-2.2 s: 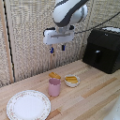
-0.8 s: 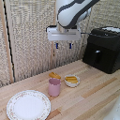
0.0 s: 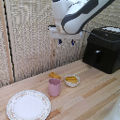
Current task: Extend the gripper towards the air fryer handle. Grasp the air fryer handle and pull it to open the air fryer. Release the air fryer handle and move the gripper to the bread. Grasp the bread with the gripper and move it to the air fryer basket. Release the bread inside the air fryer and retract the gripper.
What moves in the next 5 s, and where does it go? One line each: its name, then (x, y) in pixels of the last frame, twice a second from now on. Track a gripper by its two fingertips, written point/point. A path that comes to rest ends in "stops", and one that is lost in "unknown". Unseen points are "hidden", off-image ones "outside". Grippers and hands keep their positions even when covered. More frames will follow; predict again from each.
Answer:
gripper: (72, 44)/(61, 43) (77, 48)/(67, 46) (82, 53)/(74, 51) (85, 54)/(78, 52) (90, 56)/(83, 54) (93, 56)/(86, 53) (96, 56)/(89, 53) (99, 55)/(92, 52) (101, 55)/(94, 53) (100, 55)/(96, 55) (99, 57)/(95, 56)

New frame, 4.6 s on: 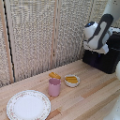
black air fryer basket: (103, 57) (102, 57) (101, 58) (99, 59) (97, 60) (96, 61) (95, 63) (94, 63) stops
gripper: (100, 56)/(96, 55) (98, 57)/(94, 56) (95, 59)/(91, 58) (92, 59)/(88, 58) (89, 59)/(86, 58) (88, 63)/(84, 61) (88, 64)/(83, 62) (89, 65)/(81, 62) (85, 58)/(78, 55) (80, 53)/(72, 50) (75, 53)/(65, 51)

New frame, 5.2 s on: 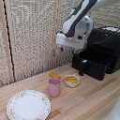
golden bread piece: (55, 76) (55, 76) (55, 76) (55, 76) (55, 76) (55, 76) (55, 76) (55, 76) (55, 76) (53, 71) (51, 62)
gripper: (72, 53)/(63, 51) (62, 58)/(52, 56) (61, 64)/(51, 64) (63, 65)/(53, 67) (65, 67)/(55, 70) (63, 68)/(54, 71) (59, 71)/(51, 74) (58, 74)/(51, 78) (57, 75)/(52, 78) (56, 74)/(51, 76) (51, 63)/(45, 65)

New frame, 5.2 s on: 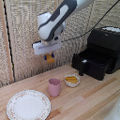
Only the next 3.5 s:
golden bread piece: (50, 58) (57, 51) (65, 44) (72, 37) (81, 38) (88, 44) (90, 51) (89, 58)
gripper: (52, 58)/(46, 60) (60, 48)/(53, 50) (67, 42)/(60, 43) (75, 37)/(69, 37) (85, 37)/(78, 37) (93, 43)/(87, 43) (93, 53)/(87, 52) (93, 59)/(88, 58)

